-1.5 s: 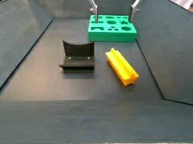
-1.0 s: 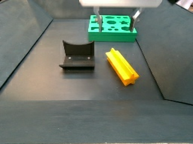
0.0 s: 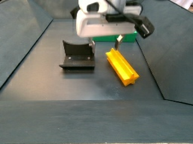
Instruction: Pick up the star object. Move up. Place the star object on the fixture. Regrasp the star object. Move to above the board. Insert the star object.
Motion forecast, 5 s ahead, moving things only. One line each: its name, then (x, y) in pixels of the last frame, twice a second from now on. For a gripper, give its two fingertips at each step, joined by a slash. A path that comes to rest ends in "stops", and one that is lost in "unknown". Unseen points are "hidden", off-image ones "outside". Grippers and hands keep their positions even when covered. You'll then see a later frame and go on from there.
yellow star peg: (122, 66) (122, 66) (122, 66) (122, 66) (123, 64) (123, 63) (126, 51) (129, 38) (129, 24) (118, 20) (103, 19)
gripper: (95, 52)/(114, 49) (101, 54)/(120, 51) (108, 62)/(120, 60) (111, 62)/(119, 60) (111, 61)/(119, 59) (112, 59)/(120, 56) (113, 49)/(121, 47) (114, 36)/(123, 34) (116, 19)/(126, 17) (106, 19)/(117, 18) (94, 19)/(105, 19)

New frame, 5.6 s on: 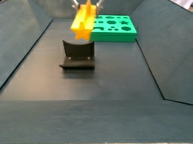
yellow star peg: (85, 19) (76, 17) (79, 18) (80, 19) (80, 33) (79, 43) (78, 44) stops
gripper: (81, 16)/(92, 16) (73, 11)/(84, 12) (74, 9)/(84, 9) (74, 8)/(84, 7) (75, 22)/(85, 22) (71, 34)/(89, 34) (67, 22)/(89, 22) (64, 4)/(89, 4) outside outside outside

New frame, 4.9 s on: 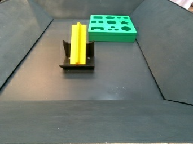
yellow star peg: (78, 44) (78, 44) (78, 44) (78, 44) (78, 44) (78, 44) (78, 44) (78, 41) (78, 24) (78, 8) (78, 0)
gripper: outside outside outside outside outside (66, 15)/(90, 13) (67, 31)/(89, 30) (74, 35)/(83, 35) (73, 18)/(83, 17) outside outside

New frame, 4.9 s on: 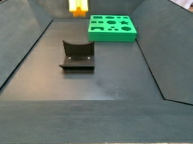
yellow star peg: (78, 0) hidden hidden hidden hidden (110, 0) (110, 0) (111, 0) (119, 0) (121, 0) (122, 0)

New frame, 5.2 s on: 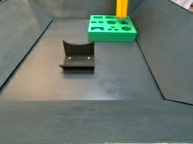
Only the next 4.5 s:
yellow star peg: (122, 1) (123, 4) (126, 6) (125, 8) (124, 11) (122, 12) (120, 13) (119, 14) (118, 15) (116, 17)
green shape board: (112, 28) (112, 28) (112, 28) (112, 28) (111, 28) (109, 28) (107, 27) (106, 28) (105, 29) (103, 29)
gripper: outside outside outside outside (122, 3)/(128, 4) (121, 4)/(127, 5) (118, 6)/(125, 7) (117, 6)/(123, 7) (114, 8)/(120, 9) (114, 9)/(120, 10)

